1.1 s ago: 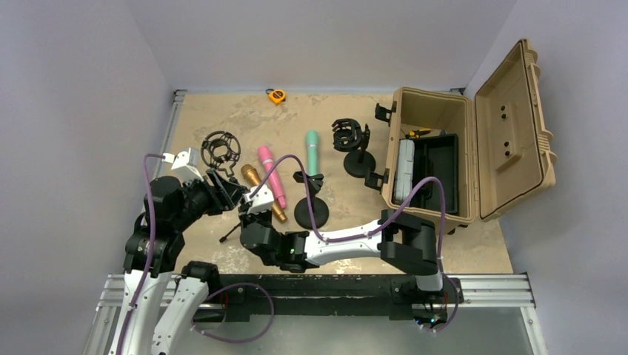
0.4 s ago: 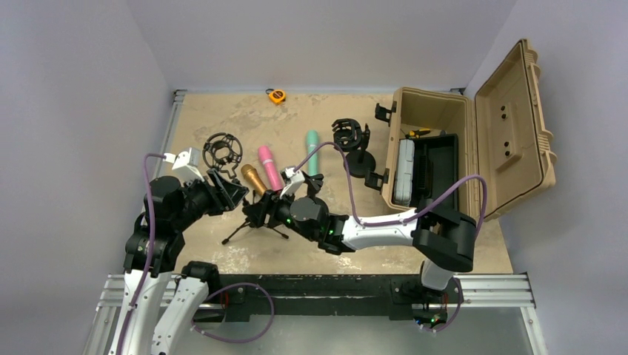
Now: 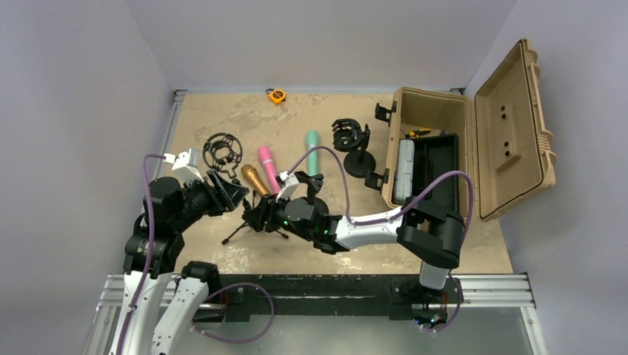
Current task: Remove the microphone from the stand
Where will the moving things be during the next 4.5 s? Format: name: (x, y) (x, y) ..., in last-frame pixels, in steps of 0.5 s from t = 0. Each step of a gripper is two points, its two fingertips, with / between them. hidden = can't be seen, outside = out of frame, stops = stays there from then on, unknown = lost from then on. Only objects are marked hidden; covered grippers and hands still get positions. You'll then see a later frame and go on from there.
robot's left gripper: (235, 191)/(247, 188) (235, 191)/(247, 189) (234, 191)/(246, 189) (234, 192)/(246, 190) (234, 192)/(246, 190) (234, 192)/(247, 190) (233, 193)/(247, 191) (216, 191)/(240, 188) (220, 179)/(245, 180) (193, 161)/(222, 169)
robot's right gripper: (243, 215)/(253, 212) (241, 213)/(250, 210) (242, 208)/(244, 208) (240, 202)/(244, 201) (246, 205)/(253, 202) (242, 213)/(261, 204) (244, 203)/(257, 199) (242, 200)/(257, 196) (308, 137)/(325, 135) (415, 103)/(422, 113)

